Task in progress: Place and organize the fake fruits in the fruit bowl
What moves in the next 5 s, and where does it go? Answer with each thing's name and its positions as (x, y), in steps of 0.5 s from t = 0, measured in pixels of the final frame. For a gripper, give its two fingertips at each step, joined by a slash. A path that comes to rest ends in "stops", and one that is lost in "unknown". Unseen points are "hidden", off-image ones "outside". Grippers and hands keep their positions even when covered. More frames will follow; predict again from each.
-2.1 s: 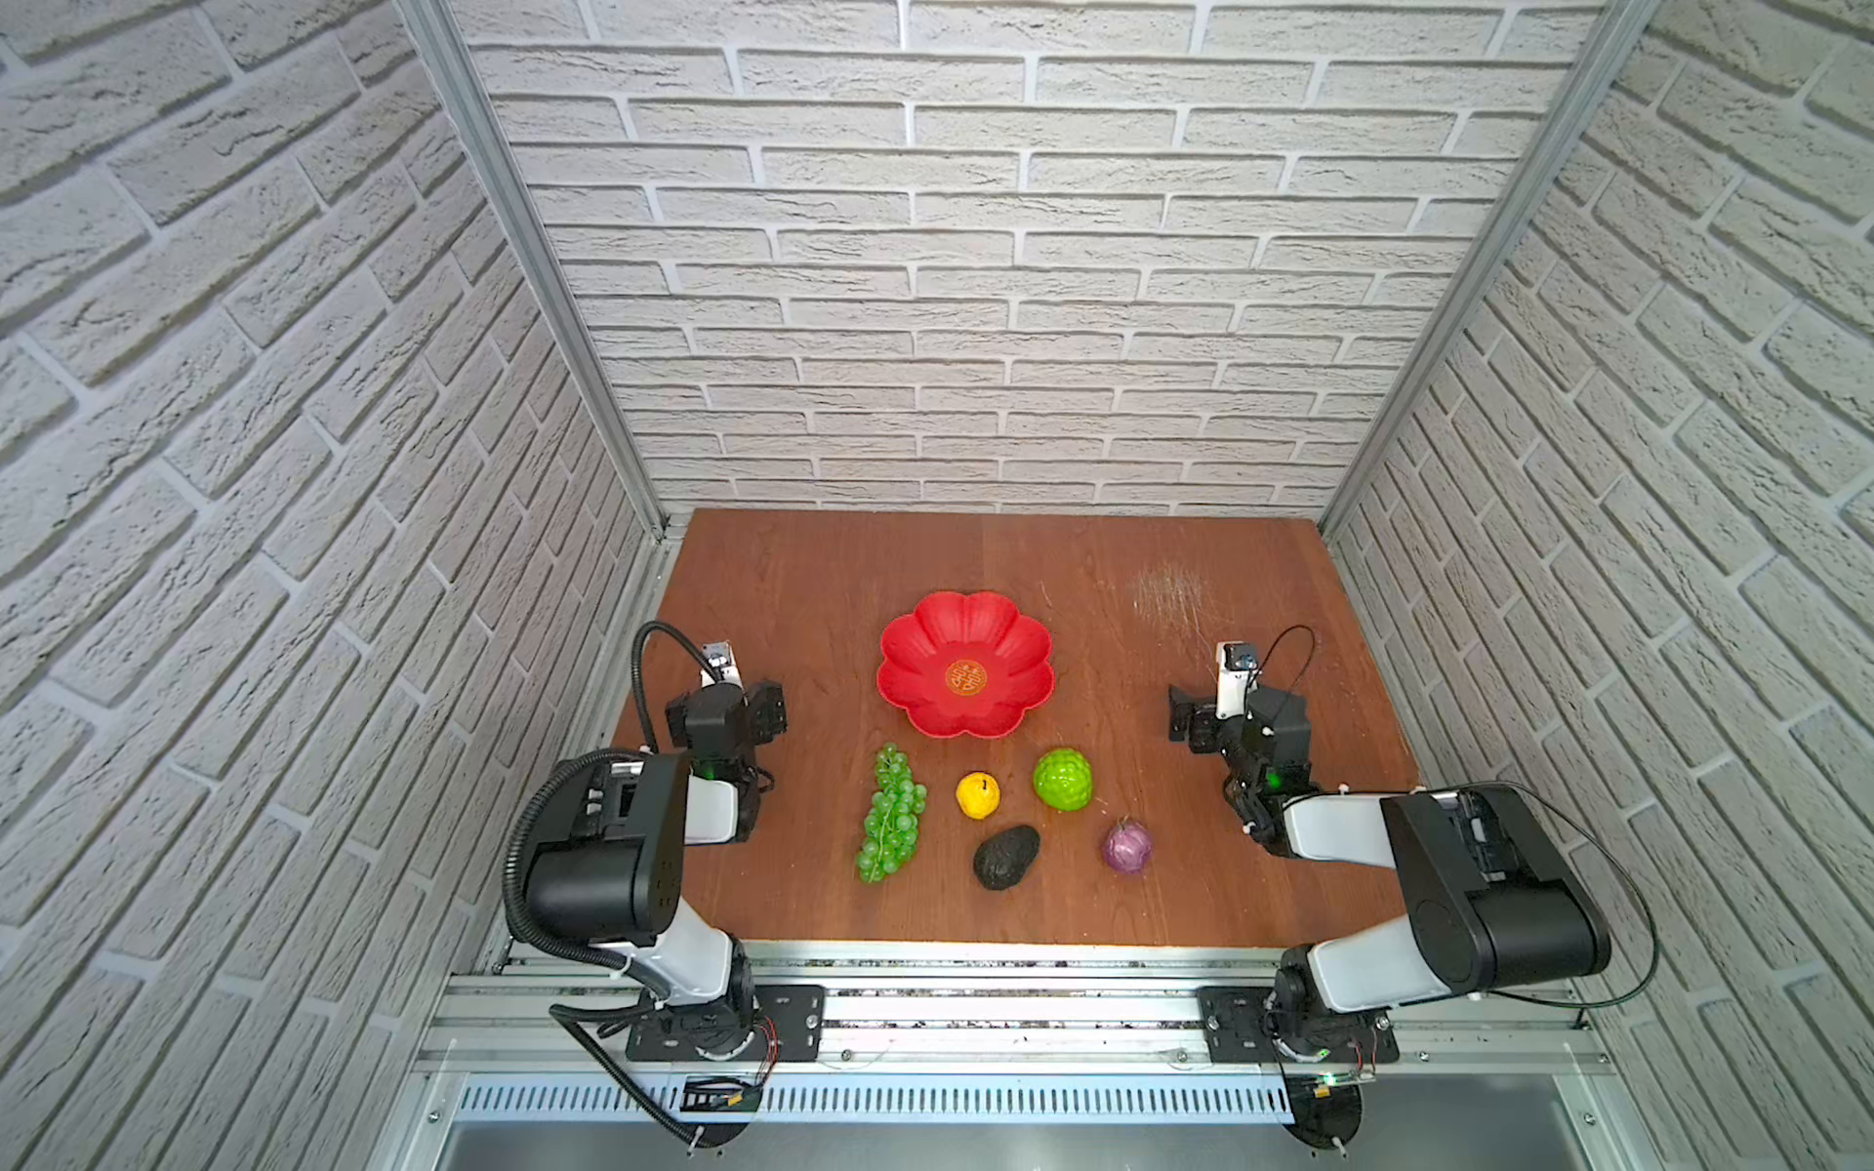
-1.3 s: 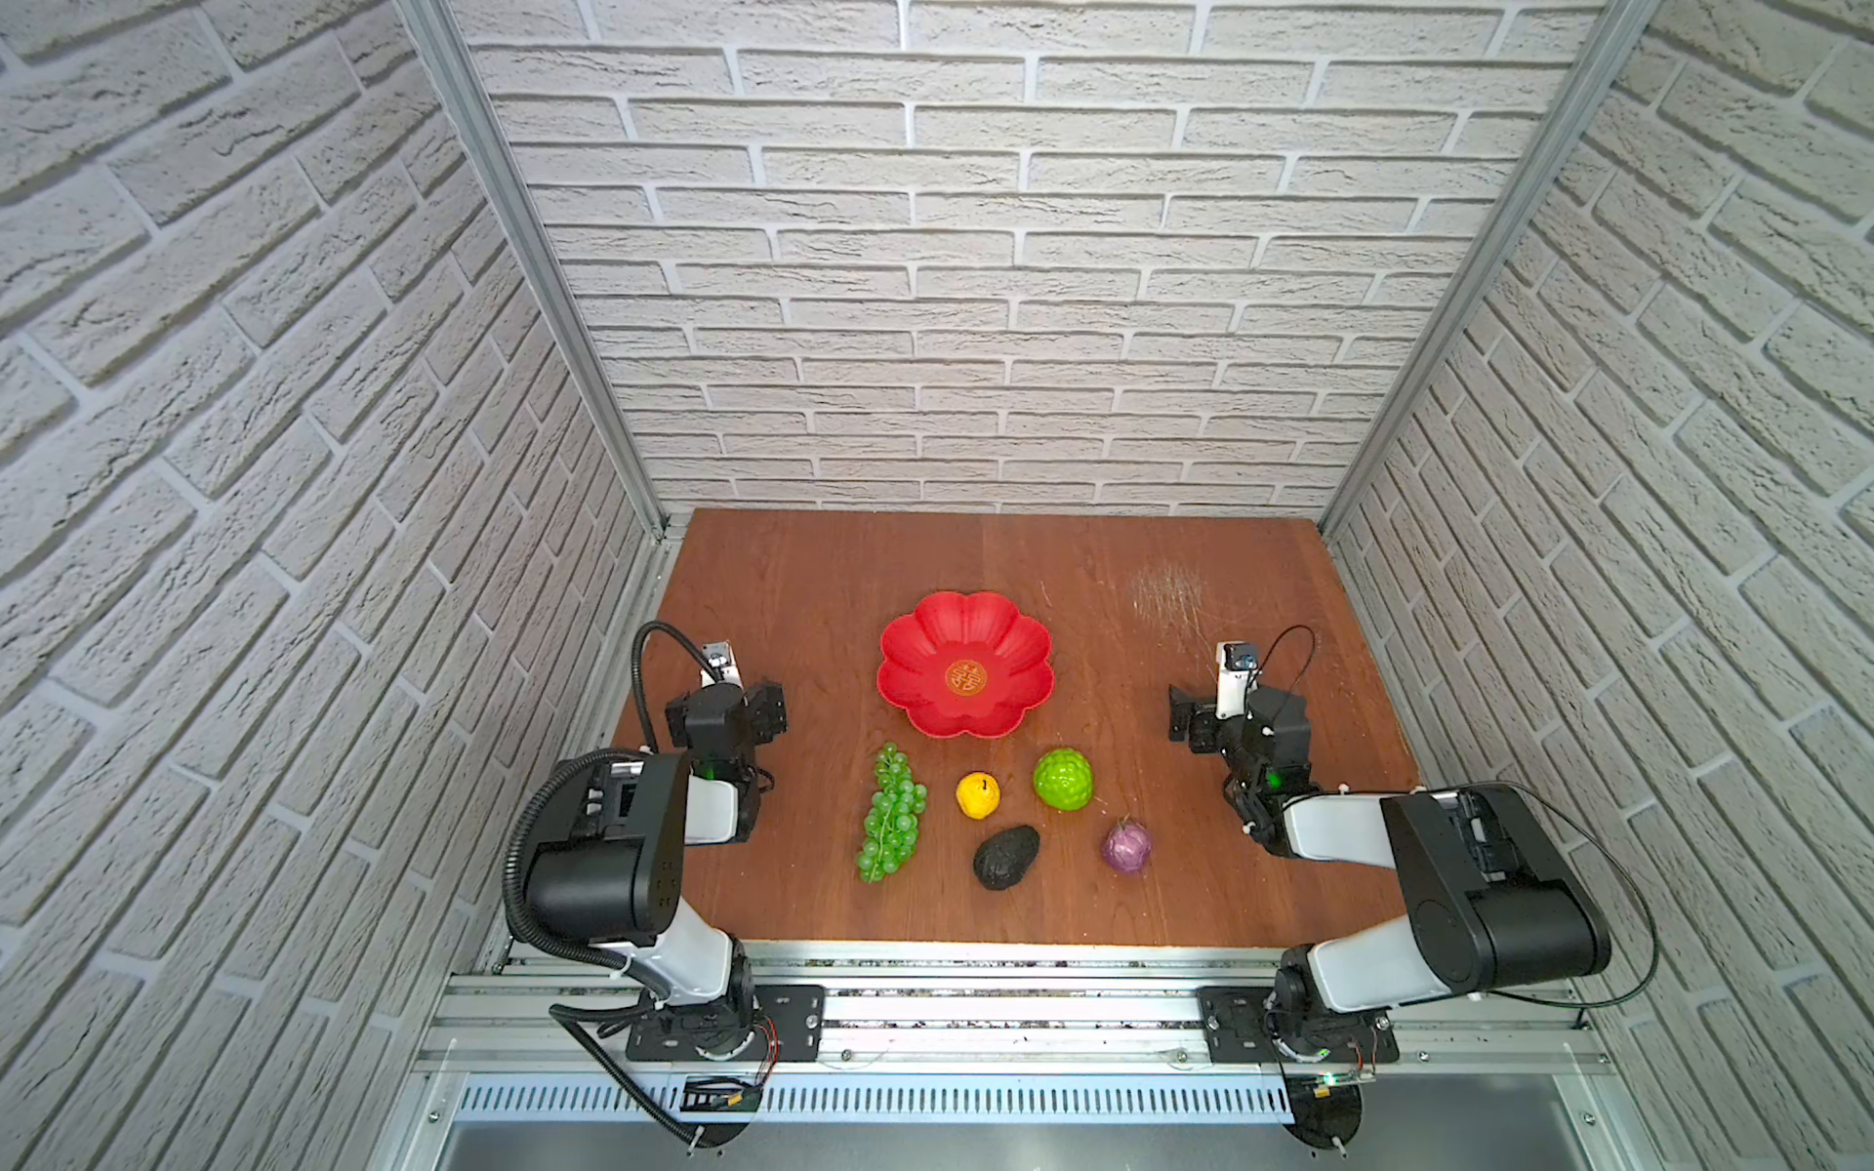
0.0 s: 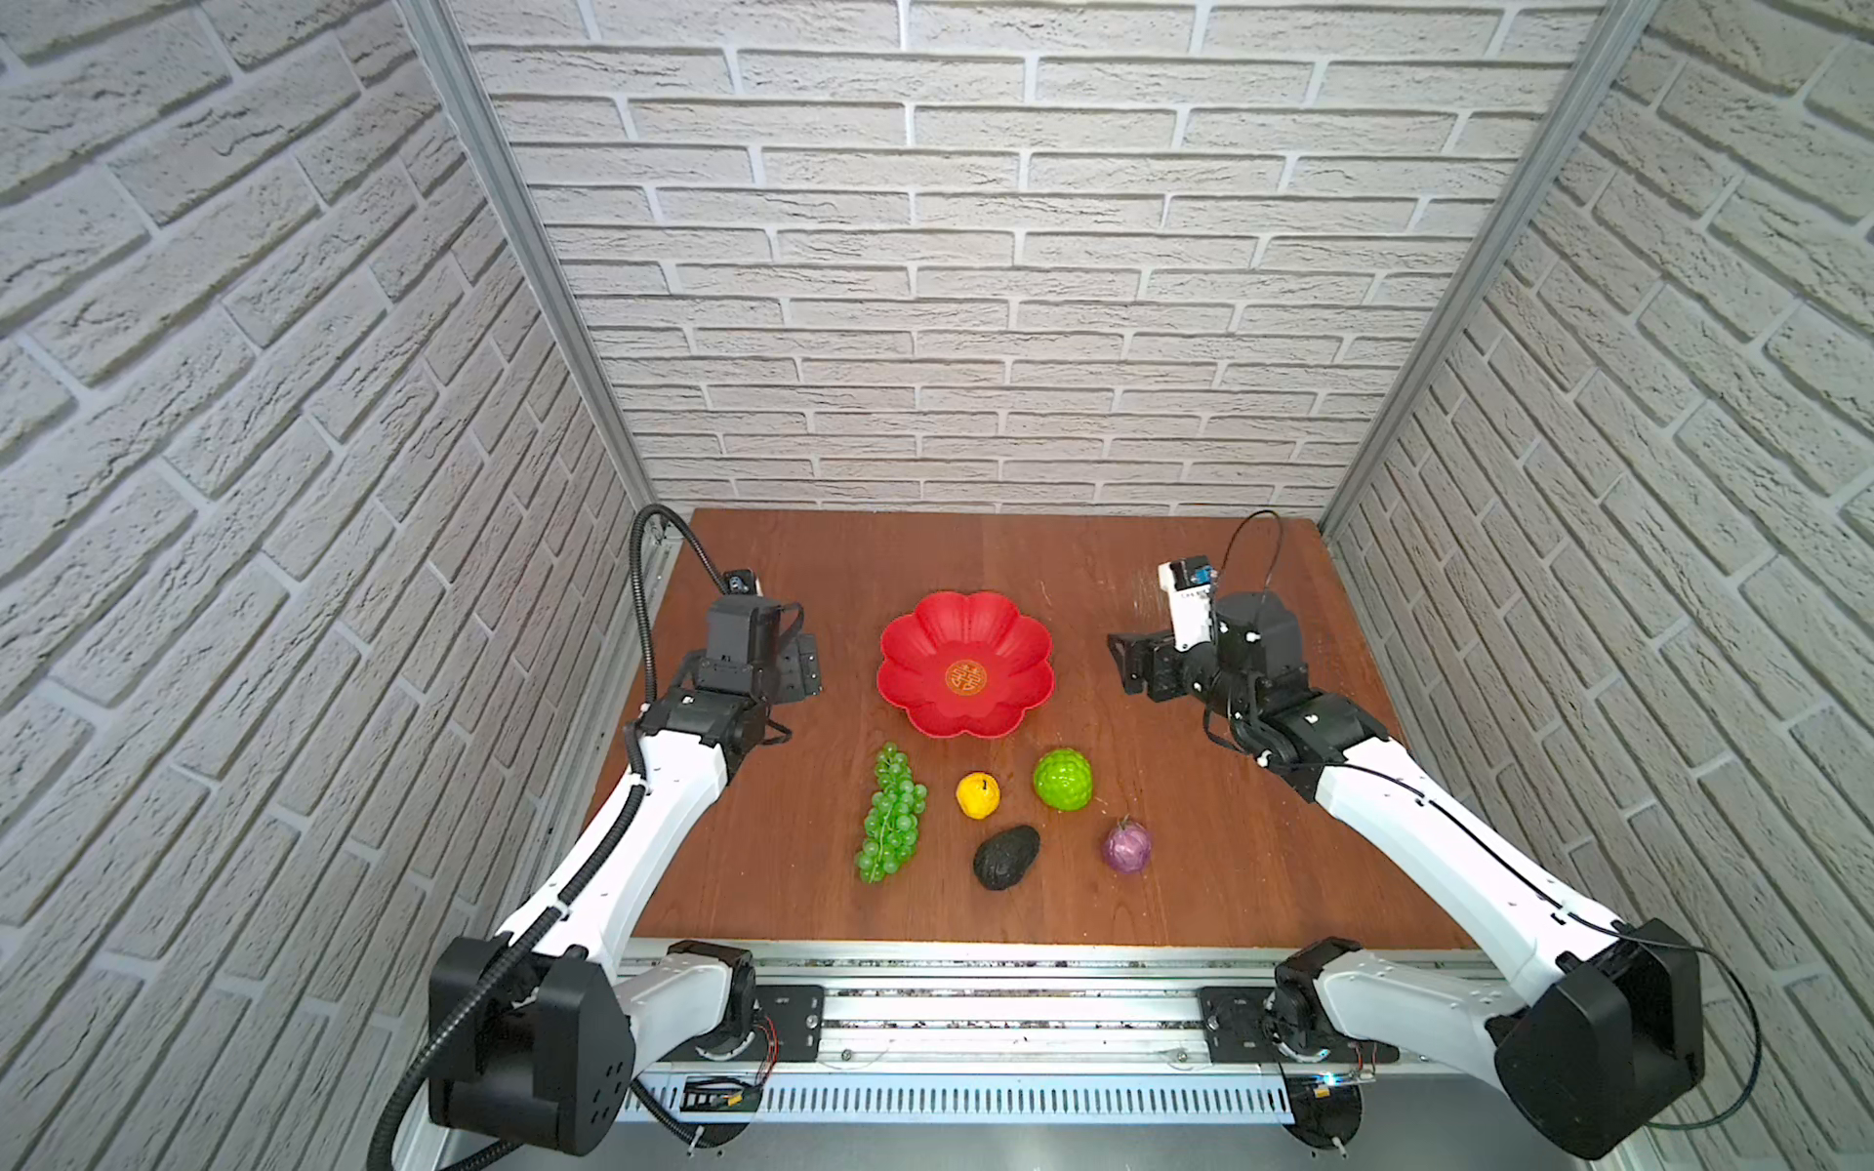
green grape bunch: (890, 814) (890, 814) (890, 814) (890, 814) (890, 814) (890, 814) (891, 811) (889, 795) (889, 749) (905, 673) (938, 623)
left gripper: (808, 647)/(808, 697) (852, 742)/(850, 794) (884, 822)/(877, 876) (885, 838)/(873, 893) (887, 842)/(876, 890) (887, 846)/(878, 883) (886, 837)/(879, 866) (879, 788)/(875, 813) (876, 722)/(874, 746) (892, 644)/(889, 667) (931, 592)/(927, 613)
right gripper: (1116, 641)/(1124, 691) (1057, 665)/(1072, 711) (1023, 673)/(1041, 717) (1016, 673)/(1037, 717) (1017, 673)/(1037, 717) stops

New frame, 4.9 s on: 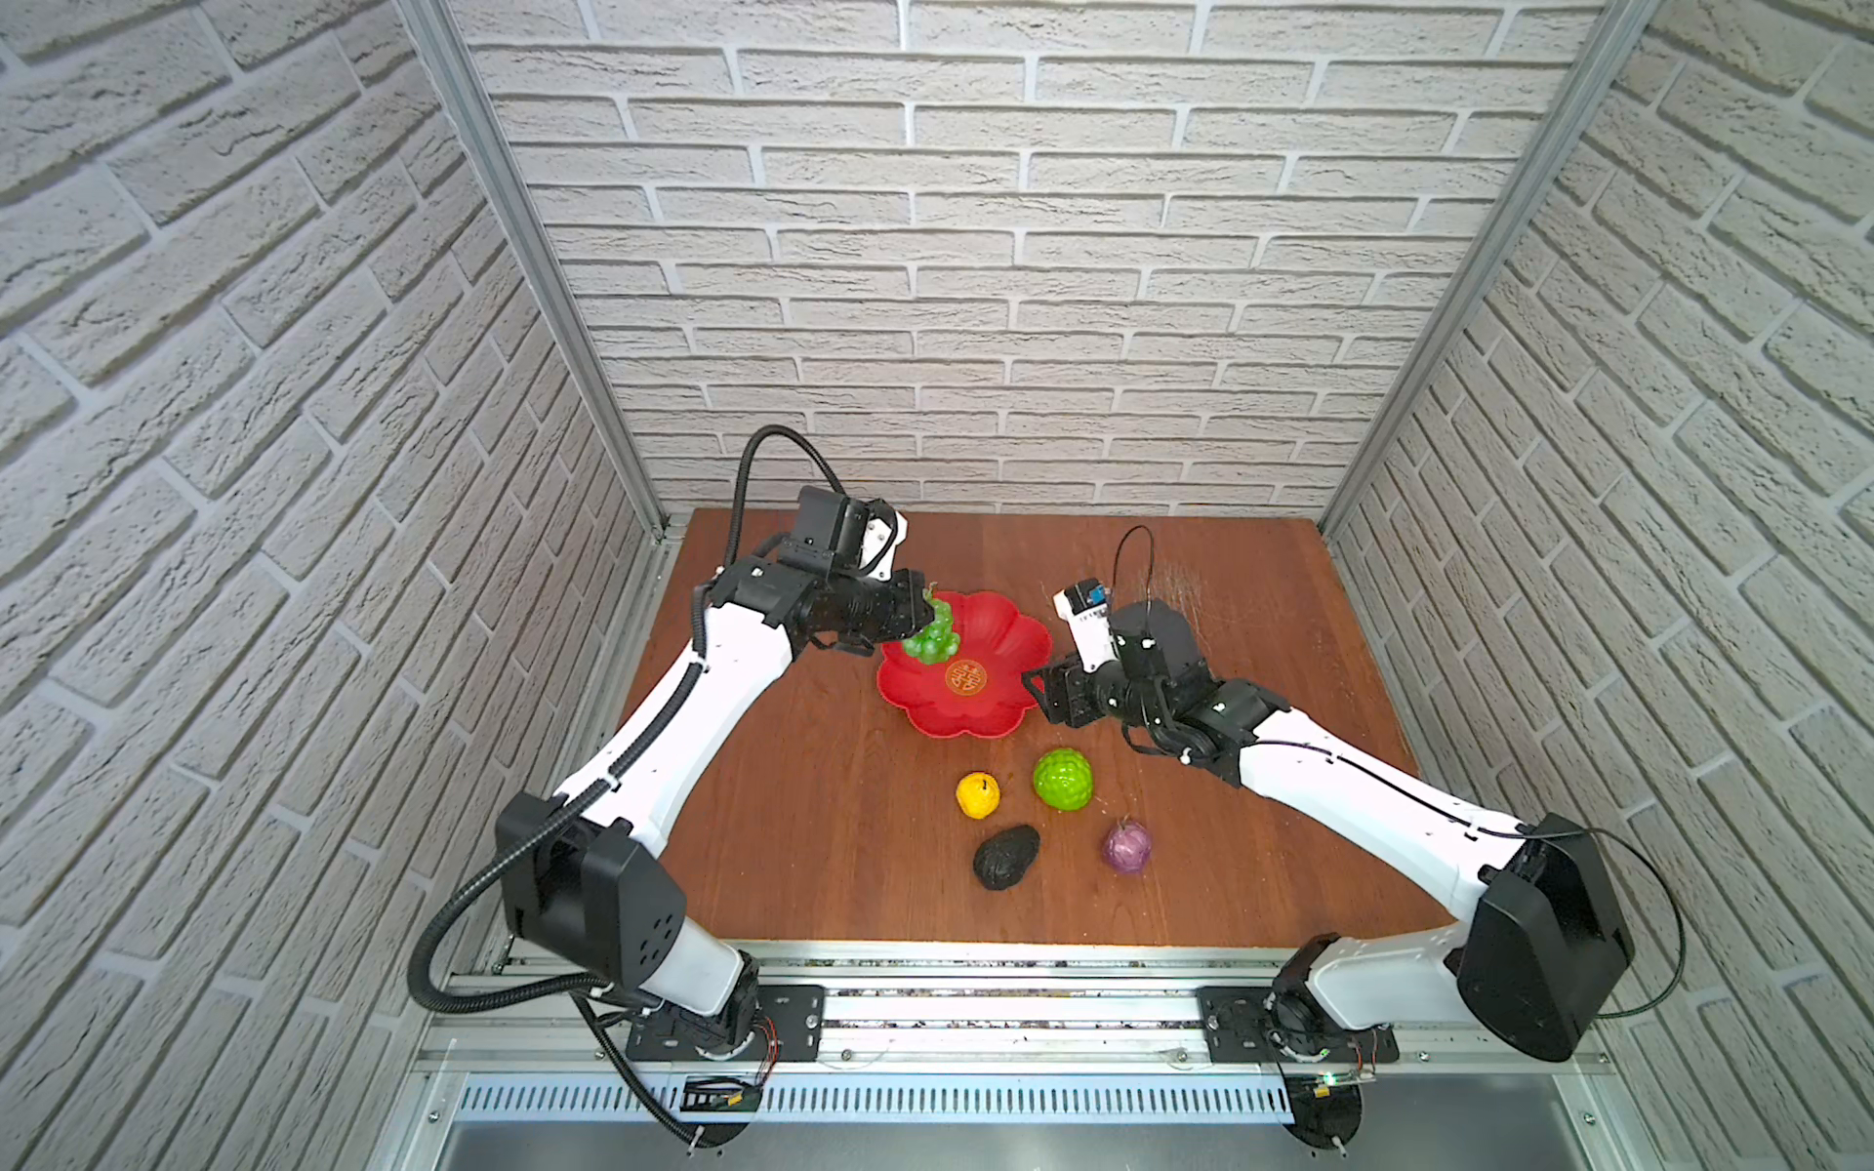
green grape bunch: (928, 629) (966, 606) (998, 609) (974, 619) (972, 629) (958, 657) stops
left gripper: (919, 600)/(917, 621) (963, 571)/(957, 591) (990, 568)/(984, 588) (967, 581)/(961, 601) (947, 599)/(941, 619) (935, 619)/(929, 640) (929, 623)/(923, 644) (938, 638)/(933, 658) (942, 643)/(936, 667) (940, 641)/(934, 673) (940, 644)/(934, 685)

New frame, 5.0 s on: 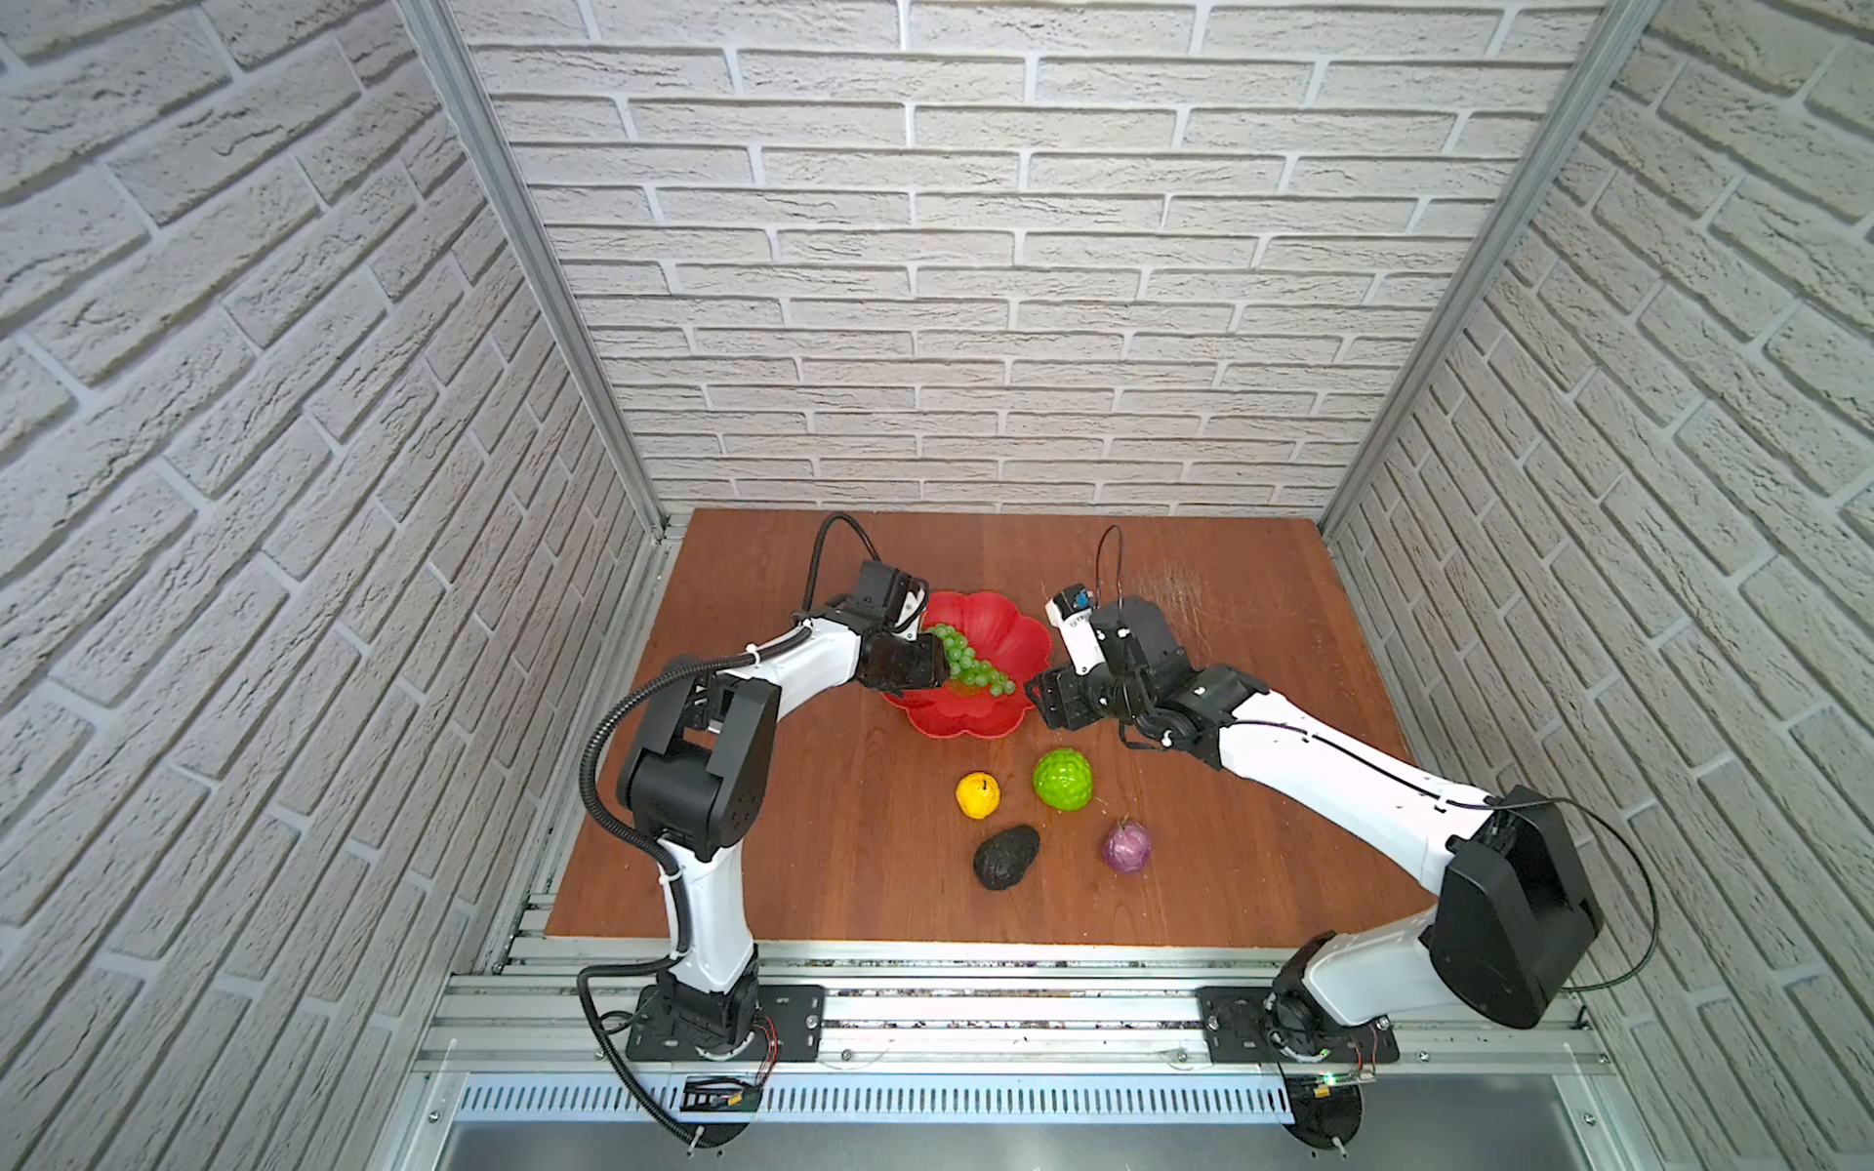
left gripper: (940, 644)/(934, 685) (931, 629)/(928, 673) (912, 685)/(906, 732) (893, 713)/(888, 764) (890, 723)/(884, 776) (886, 725)/(880, 778) (875, 731)/(869, 783) (862, 737)/(856, 789) (842, 744)/(837, 797) stops
right gripper: (1031, 682)/(1051, 726) (1043, 685)/(1060, 732) (1050, 728)/(1071, 774) (1040, 768)/(1062, 812) (1035, 772)/(1058, 813) (1019, 754)/(1039, 792) (981, 716)/(1002, 752) (946, 685)/(967, 720) (923, 684)/(943, 716) (912, 678)/(933, 710) (908, 673)/(931, 706)

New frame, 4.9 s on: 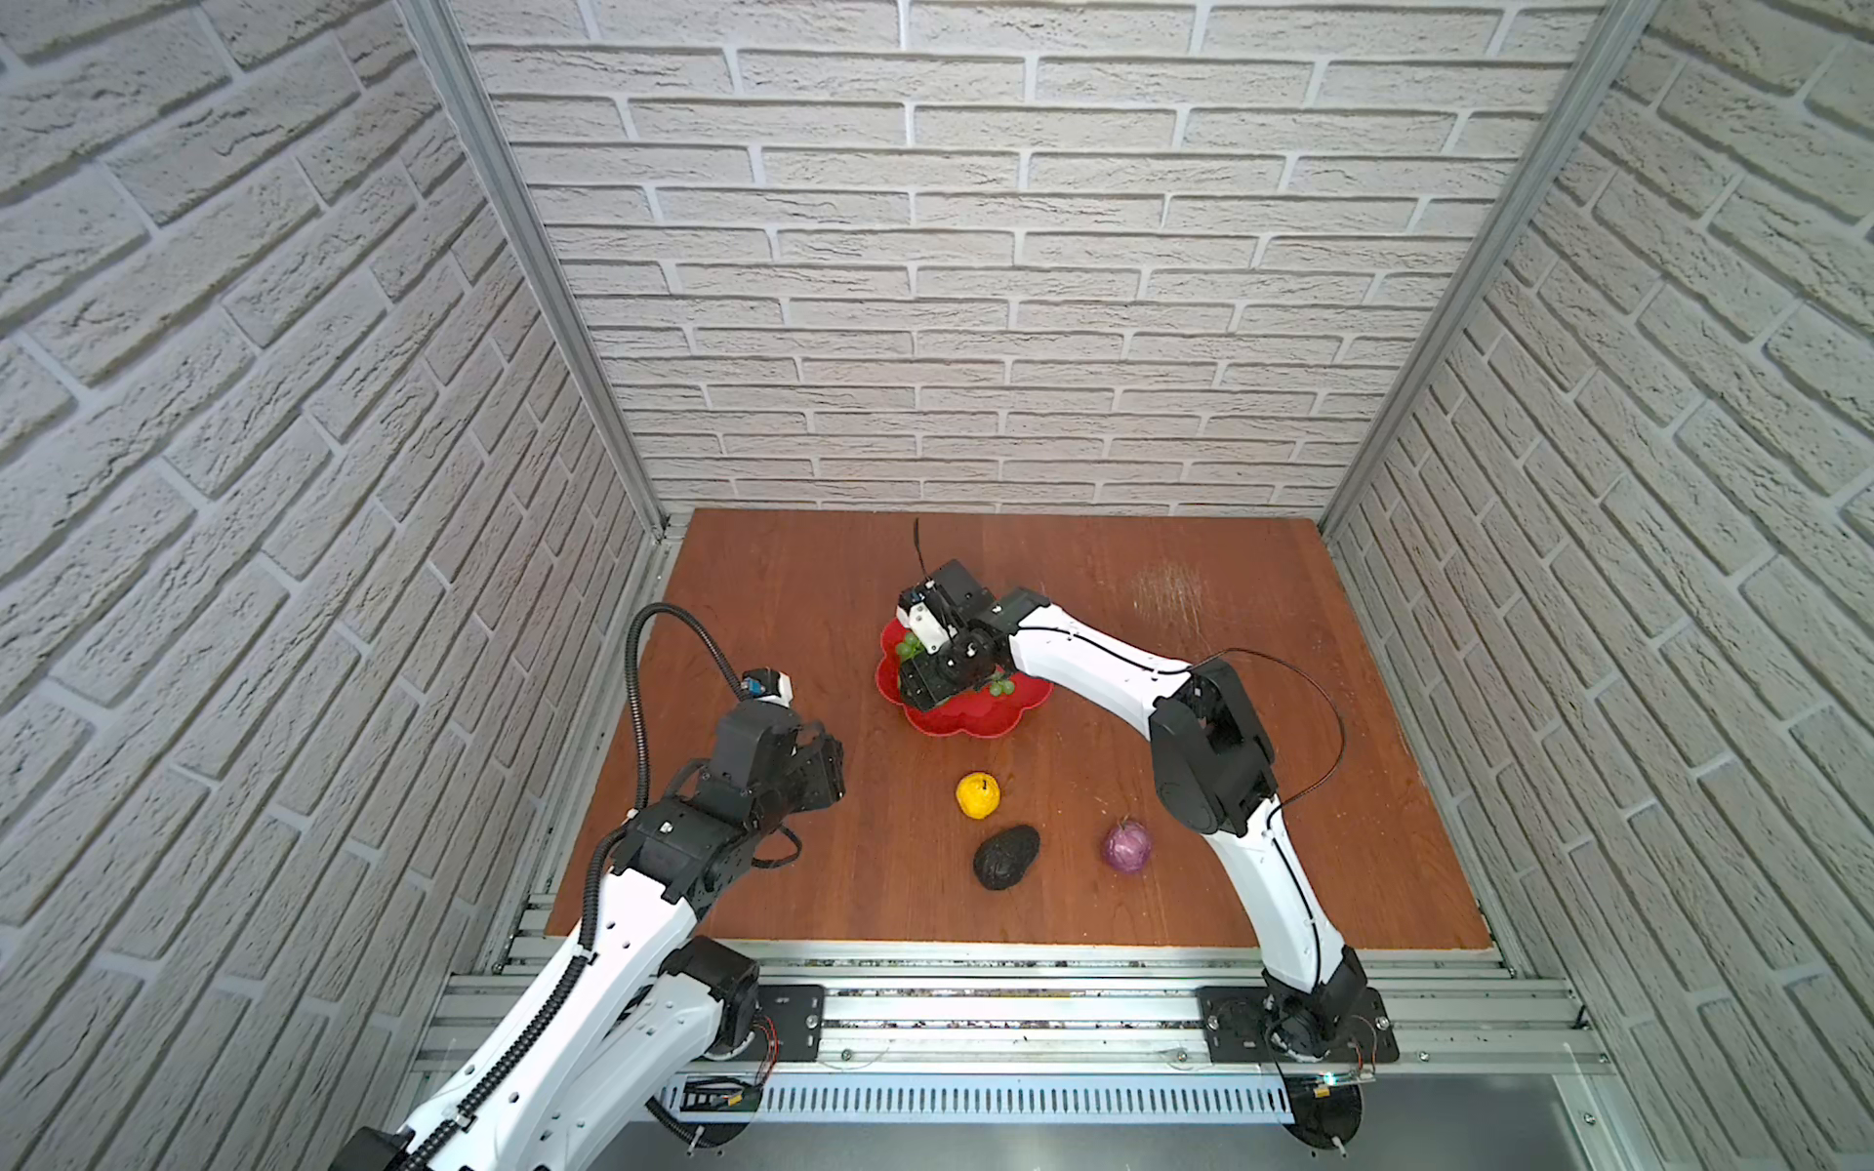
left gripper: (837, 747)/(834, 799) (839, 747)/(836, 799) (843, 745)/(839, 798) (853, 740)/(849, 793) (891, 747)/(887, 797) (959, 761)/(948, 811) (997, 774)/(977, 820) (1001, 779)/(978, 821) (1000, 780)/(978, 818) (990, 760)/(971, 795) (986, 701)/(968, 738)
right gripper: (908, 673)/(931, 706) (908, 671)/(931, 707) (908, 667)/(931, 707) (913, 659)/(935, 700) (952, 675)/(974, 718) (1021, 720)/(1041, 765) (1067, 751)/(1085, 798) (1081, 760)/(1099, 807) stops

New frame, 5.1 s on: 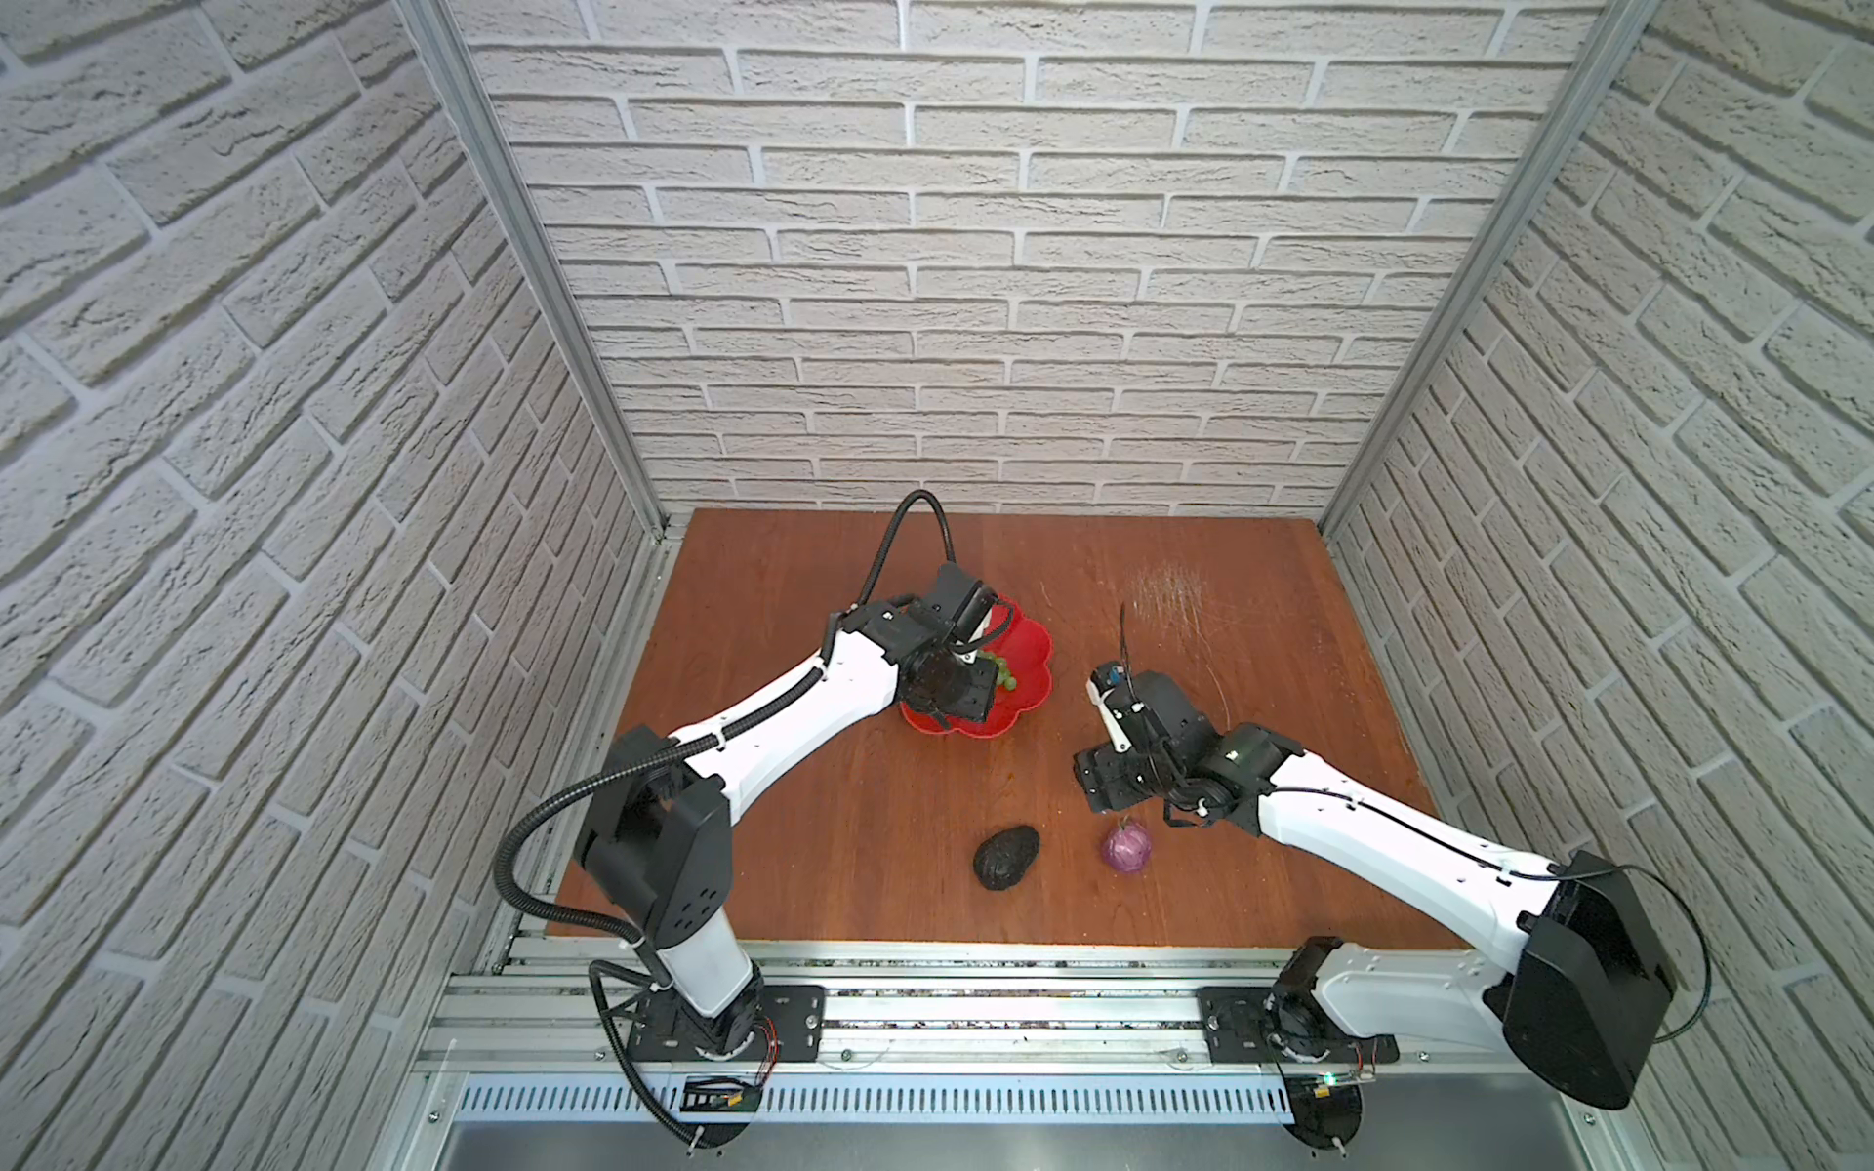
left gripper: (987, 679)/(969, 717) (1001, 662)/(984, 700) (1006, 667)/(987, 704) (1010, 675)/(987, 710) (1016, 672)/(987, 713) (1003, 654)/(983, 698) (948, 705)/(933, 752) (934, 703)/(922, 752) (929, 705)/(919, 755) (909, 710)/(903, 760) (881, 714)/(876, 763)
right gripper: (1081, 761)/(1098, 808) (1076, 764)/(1093, 810) (1075, 766)/(1092, 813) (1075, 769)/(1092, 816) (1075, 769)/(1093, 816) (1085, 763)/(1102, 813) (1109, 798)/(1121, 850) (1102, 818)/(1117, 869) (1099, 823)/(1113, 865) (1086, 797)/(1101, 838) (1013, 674)/(1028, 712)

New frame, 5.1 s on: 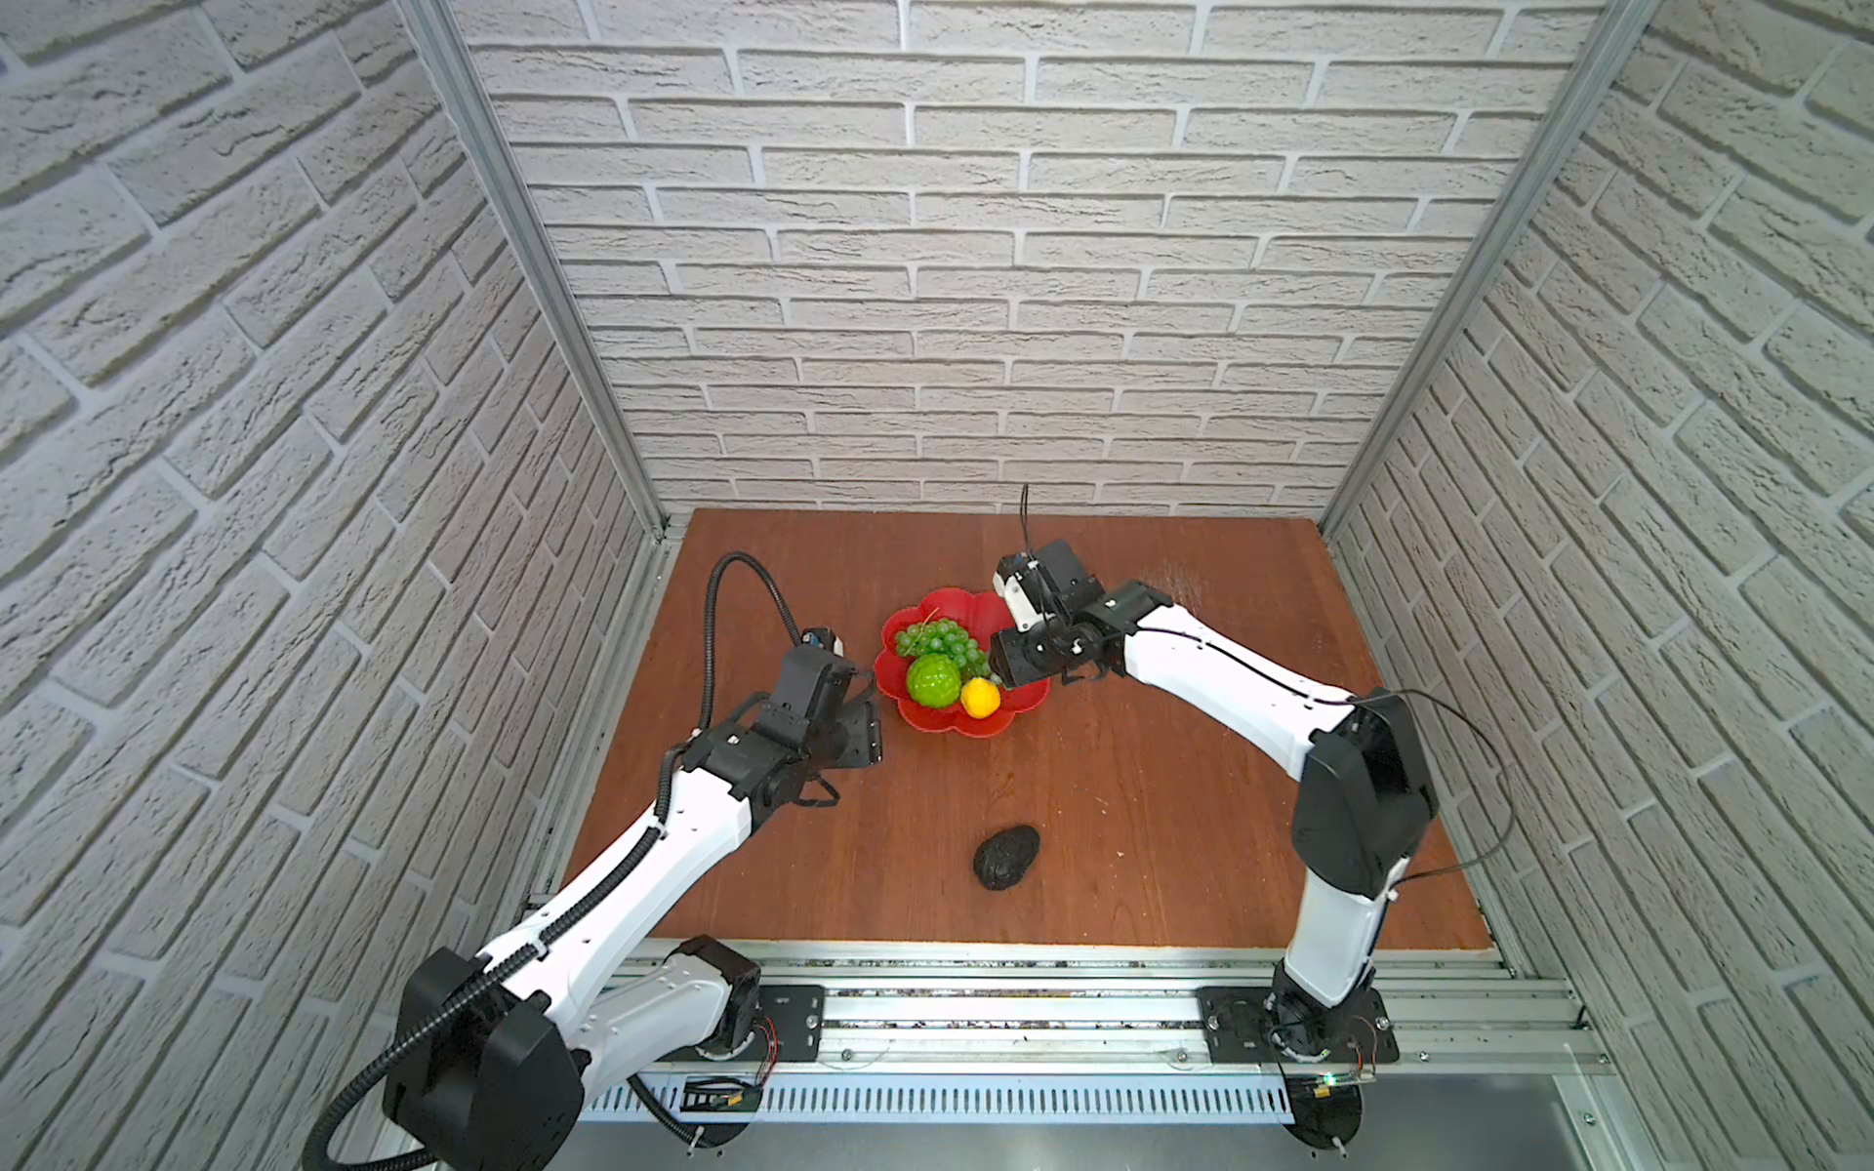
left gripper: (876, 714)/(870, 764) (864, 723)/(858, 773) (862, 723)/(858, 773) (861, 723)/(858, 773) (861, 723)/(858, 773) (861, 723)/(858, 773) (865, 723)/(861, 773) (903, 744)/(892, 793) (996, 811)/(967, 856) (1033, 838)/(993, 878) (1037, 849)/(993, 887)
right gripper: (995, 644)/(1010, 682) (984, 615)/(995, 650) (975, 612)/(988, 647) (965, 609)/(980, 645) (961, 611)/(977, 647) (958, 614)/(975, 652) (963, 606)/(981, 648) (996, 614)/(1013, 659) (1065, 682)/(1079, 730) (1105, 701)/(1117, 749) (1107, 708)/(1119, 755)

